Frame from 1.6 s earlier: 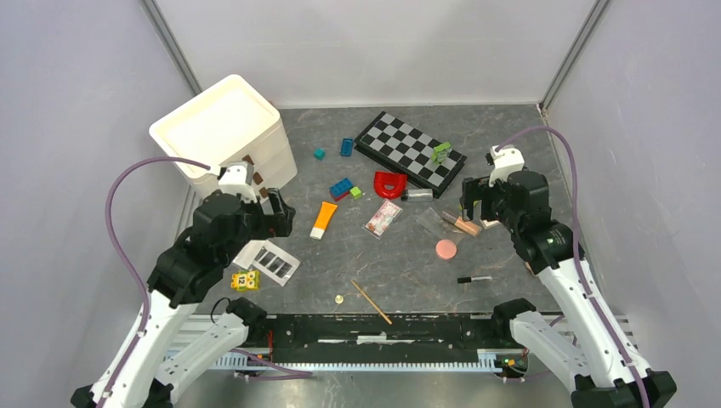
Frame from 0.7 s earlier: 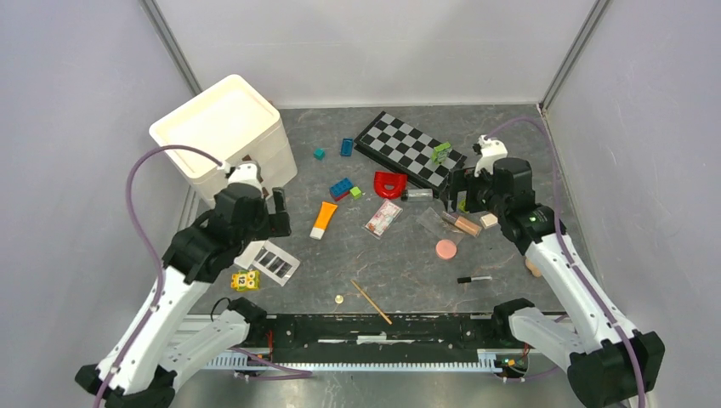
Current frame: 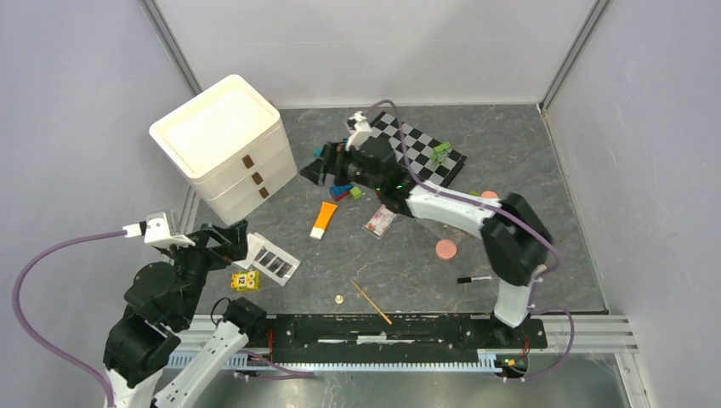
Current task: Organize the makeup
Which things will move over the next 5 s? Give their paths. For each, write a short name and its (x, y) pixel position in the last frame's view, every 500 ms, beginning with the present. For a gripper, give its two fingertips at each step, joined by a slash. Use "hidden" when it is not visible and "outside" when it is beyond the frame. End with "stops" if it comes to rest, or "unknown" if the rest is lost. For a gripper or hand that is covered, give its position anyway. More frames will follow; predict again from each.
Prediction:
robot's right gripper: (302, 172)/(323, 168) (254, 165)/(269, 169) (255, 156)/(266, 164) (249, 157)/(258, 164) (246, 163)/(253, 170) (244, 161)/(250, 167) (245, 160)/(249, 164) (250, 165)/(250, 165) (250, 163)/(256, 169) (247, 156)/(254, 165) (244, 156)/(252, 166)

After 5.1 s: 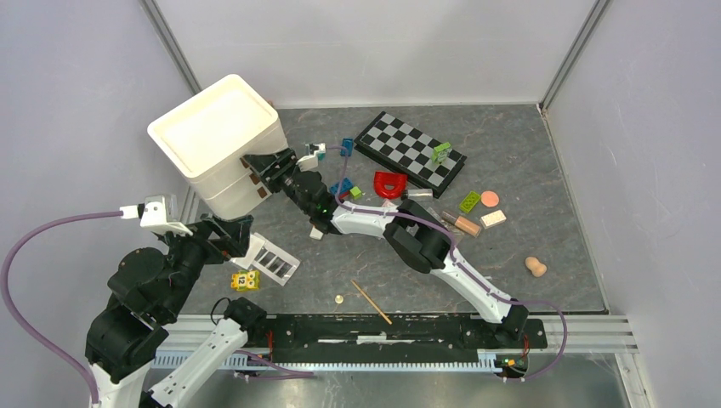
cream drawer with brown handle: (221, 142) (221, 142) (221, 142) (222, 143) (227, 148) (235, 156) (246, 164) (255, 172) (264, 177) stops
robot's right gripper: (244, 157)/(252, 167) (243, 156)/(249, 164) (246, 161)/(249, 164) (247, 163)/(247, 163) (256, 165)/(256, 165) (268, 173)/(268, 173) (281, 184)/(281, 184) (290, 190)/(290, 190) (301, 196)/(301, 196) (305, 198)/(305, 198) (317, 202)/(320, 205)

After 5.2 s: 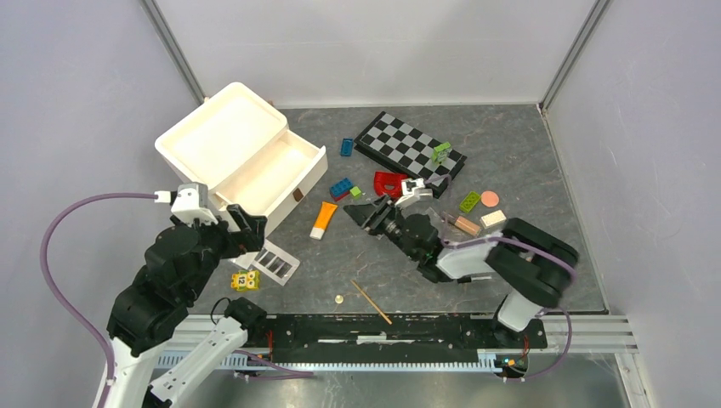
clear plastic packet: (438, 225) hidden (438, 225) (438, 225) (438, 225) (438, 225) (438, 225) (438, 225) (438, 225) hidden (350, 183)
robot's left gripper: (228, 221)/(264, 216) (225, 225)/(262, 220) (240, 223)/(276, 220) (245, 223)/(280, 220) (232, 223)/(267, 219) (229, 223)/(265, 218) (228, 223)/(263, 218) (227, 223)/(263, 218) (227, 223)/(263, 218) (227, 224)/(262, 218) (216, 225)/(252, 217)
robot's right gripper: (345, 206)/(351, 208) (401, 219)/(428, 215) (423, 231)/(451, 222) (425, 228)/(443, 217) (423, 225)/(439, 214) (421, 230)/(436, 218) (428, 221)/(440, 212) (432, 221)/(438, 217) (433, 219)/(433, 219) (414, 203)/(414, 203) (365, 189)/(365, 189)

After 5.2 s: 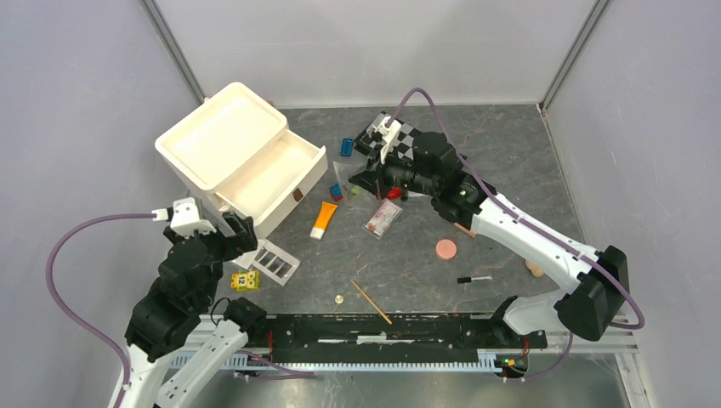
clear plastic packet: (350, 183) (319, 154) (294, 131) (286, 155) (280, 179) stops
robot's right gripper: (350, 177)/(350, 177) (303, 139)/(303, 139) (289, 135)/(289, 135) (280, 155)/(285, 144) (268, 177)/(273, 156) (292, 146)/(307, 124) (412, 175)/(438, 165) (390, 211)/(419, 212) (366, 199)/(392, 213) (373, 213)/(397, 227) (375, 215)/(397, 226)

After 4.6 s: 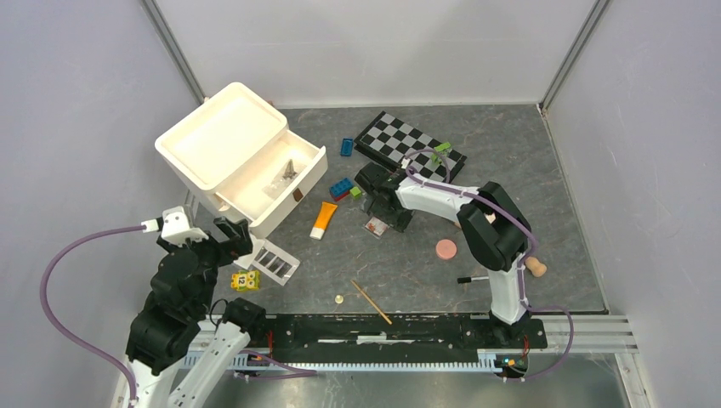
clear pink false eyelash case: (383, 218) (385, 218) (395, 218) (393, 203) (387, 188) (349, 174) (336, 191) (346, 201) (362, 202) (370, 207) (366, 209)
robot's left gripper: (209, 230)/(244, 219) (208, 231)/(242, 220) (208, 231)/(242, 220) (207, 231)/(242, 220) (207, 231)/(242, 220) (207, 231)/(242, 220) (207, 231)/(242, 220) (207, 231)/(242, 220) (255, 203)/(285, 207) (301, 193)/(322, 203) (339, 204)/(356, 216)
robot's right gripper: (373, 213)/(397, 227) (376, 216)/(397, 226) (389, 214)/(408, 219) (392, 189)/(413, 189) (382, 188)/(402, 181) (354, 189)/(364, 169) (338, 203)/(335, 177) (348, 211)/(343, 185) (365, 211)/(366, 185) (371, 219)/(375, 192) (365, 223)/(369, 196)

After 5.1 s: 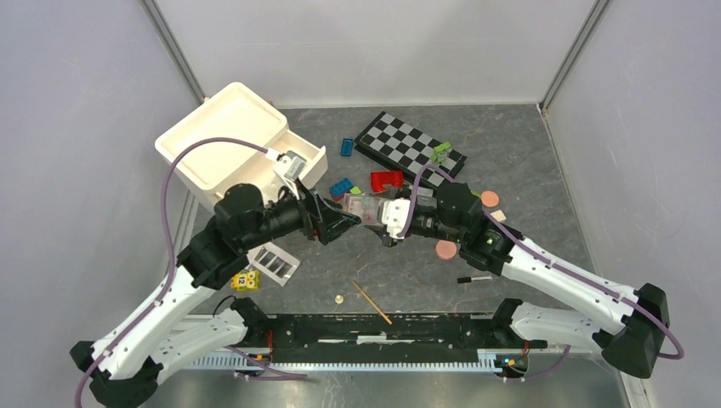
clear pink false eyelash case: (365, 210) (367, 209) (366, 204) (350, 185) (335, 166) (334, 165) (343, 178) (349, 187) (352, 189) stops
robot's left gripper: (342, 206)/(359, 218) (358, 211)/(361, 213) (358, 206)/(361, 208) (341, 190)/(344, 195) (325, 174)/(328, 178) (324, 168)/(325, 170) (336, 186)/(336, 188) (344, 193)/(343, 195) (347, 195)/(346, 196) (349, 195)/(348, 197) (352, 188)/(343, 200)
robot's right gripper: (365, 223)/(369, 196) (365, 223)/(369, 197) (374, 232)/(382, 193) (406, 208)/(435, 184) (407, 185)/(430, 182) (371, 168)/(385, 172) (377, 142)/(386, 143) (369, 154)/(375, 152) (358, 169)/(361, 168) (359, 176)/(359, 176) (358, 180)/(358, 180)

